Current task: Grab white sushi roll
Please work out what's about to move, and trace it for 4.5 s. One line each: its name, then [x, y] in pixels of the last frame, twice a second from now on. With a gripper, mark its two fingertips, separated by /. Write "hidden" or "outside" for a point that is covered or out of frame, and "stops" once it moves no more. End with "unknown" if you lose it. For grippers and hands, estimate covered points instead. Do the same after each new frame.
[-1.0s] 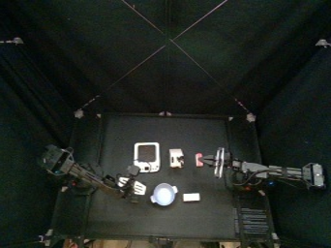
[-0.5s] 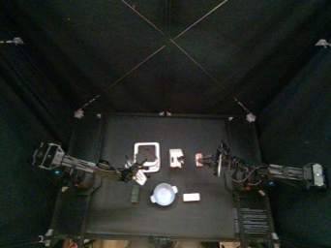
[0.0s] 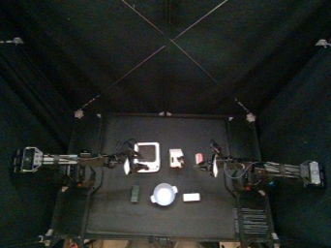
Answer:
robot's left gripper: [143, 156]/[147, 165] [146, 160]/[146, 171] [146, 161]/[146, 171] [145, 161]/[145, 171] [144, 161]/[145, 171] [144, 161]/[144, 171] [142, 159]/[143, 169] [136, 156]/[138, 165] stops
robot's right gripper: [197, 167]/[197, 167] [193, 176]/[193, 176] [193, 184]/[193, 184] [198, 185]/[198, 185] [195, 195]/[196, 187] [192, 201]/[194, 189] [191, 204]/[192, 192] stops

